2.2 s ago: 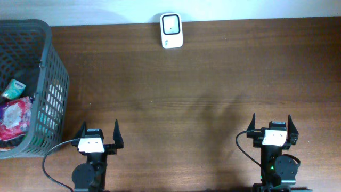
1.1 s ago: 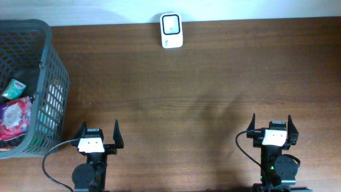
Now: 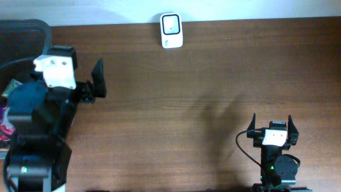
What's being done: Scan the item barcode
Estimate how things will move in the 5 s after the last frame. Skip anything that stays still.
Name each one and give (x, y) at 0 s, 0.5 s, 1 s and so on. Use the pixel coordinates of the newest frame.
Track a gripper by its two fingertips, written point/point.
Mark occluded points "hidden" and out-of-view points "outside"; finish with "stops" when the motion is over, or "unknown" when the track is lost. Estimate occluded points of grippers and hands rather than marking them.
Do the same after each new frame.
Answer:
red and purple packet: (13, 118) (13, 118) (13, 118) (13, 118) (10, 105) (30, 85) (92, 84) (155, 83) (180, 83) stops
left gripper: (38, 60)/(101, 58) (19, 61)/(54, 66) (5, 68)/(19, 77) (14, 92)/(30, 94) (10, 88)/(22, 86) (23, 64)/(33, 59) (80, 45)/(95, 41) (137, 26)/(157, 23) outside (15, 99)/(32, 85) (19, 105)/(35, 97)

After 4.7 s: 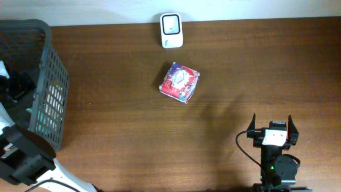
red and purple packet: (180, 83) (180, 83) (180, 83) (180, 83) (180, 83) (180, 83) (180, 83) (180, 83) (185, 85) (194, 89) (194, 89)
white tube with gold cap: (53, 103) (53, 103) (53, 103) (53, 103) (53, 103) (53, 103) (4, 60) (90, 65) (152, 78) (167, 92) (165, 91)
teal wipes pouch: (42, 123) (42, 123) (39, 121) (33, 118) stops
left gripper: (15, 99)/(32, 85) (21, 109)/(36, 104) (27, 109)/(42, 104) (29, 108)/(44, 102) (29, 108)/(44, 102) (43, 106)/(55, 101) outside outside (147, 72)/(160, 73) (162, 84)/(176, 86) (118, 51)/(135, 58)

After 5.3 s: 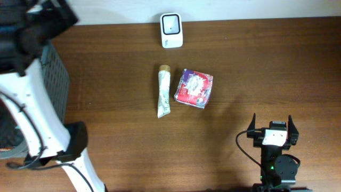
teal wipes pouch: (32, 118) (32, 118) hidden (22, 15) (90, 44) (144, 80) (149, 91) stops
left gripper: (56, 5)/(75, 20) (16, 67)/(31, 72) (23, 111)/(36, 105) (18, 60)/(32, 59) (82, 51)/(97, 51) (136, 78)/(154, 79) (93, 43)/(112, 45) (28, 38)/(44, 44) (9, 73)/(25, 75) (10, 84)/(26, 84) (10, 88)/(26, 88)

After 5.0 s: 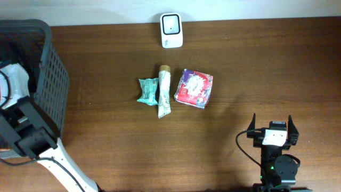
green tissue pack: hidden (41, 16) (129, 75) (133, 92) stops
left gripper: (10, 88)/(26, 88) (31, 22)/(47, 22) (122, 71)/(138, 71) (104, 65)/(124, 71) (33, 25)/(46, 44) (1, 76)/(9, 77) (6, 104)/(19, 94) (8, 117)/(20, 108) (6, 131)/(19, 122) (10, 134)/(24, 126) (10, 139)/(24, 131)

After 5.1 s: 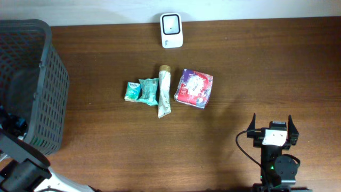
orange tissue pack: hidden hidden hidden hidden (115, 45) (134, 71) (137, 75) stops
left gripper: (11, 140)/(24, 132) (8, 141)/(22, 136) (8, 143)/(22, 138) outside (113, 34)/(114, 59) (135, 64)/(136, 75) (137, 64)/(139, 76) (93, 78)/(99, 82) (49, 93)/(59, 88) (14, 105)/(28, 94) (18, 113)/(32, 102)

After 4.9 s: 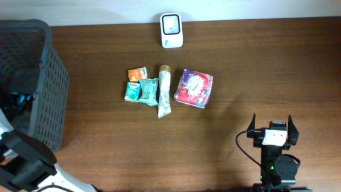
jar with green lid: hidden hidden hidden hidden (104, 32) (132, 42) (143, 57) (150, 66) stops
left gripper: (19, 109)/(32, 99) (15, 125)/(31, 117) (16, 128)/(32, 122) (56, 75)/(68, 81) (96, 22)/(104, 41) (128, 14)/(135, 36) (140, 12)/(145, 35) (136, 16)/(142, 40) (110, 30)/(118, 53) (90, 42)/(99, 63) (90, 42)/(99, 63)
right gripper: (254, 113)/(289, 115) (254, 113)/(289, 115) (254, 113)/(289, 115) (254, 113)/(289, 115) (254, 113)/(289, 115) (254, 113)/(289, 115) (254, 113)/(289, 115) (249, 115)/(282, 113) (234, 120)/(265, 110) (227, 125)/(257, 107) (241, 126)/(281, 103)

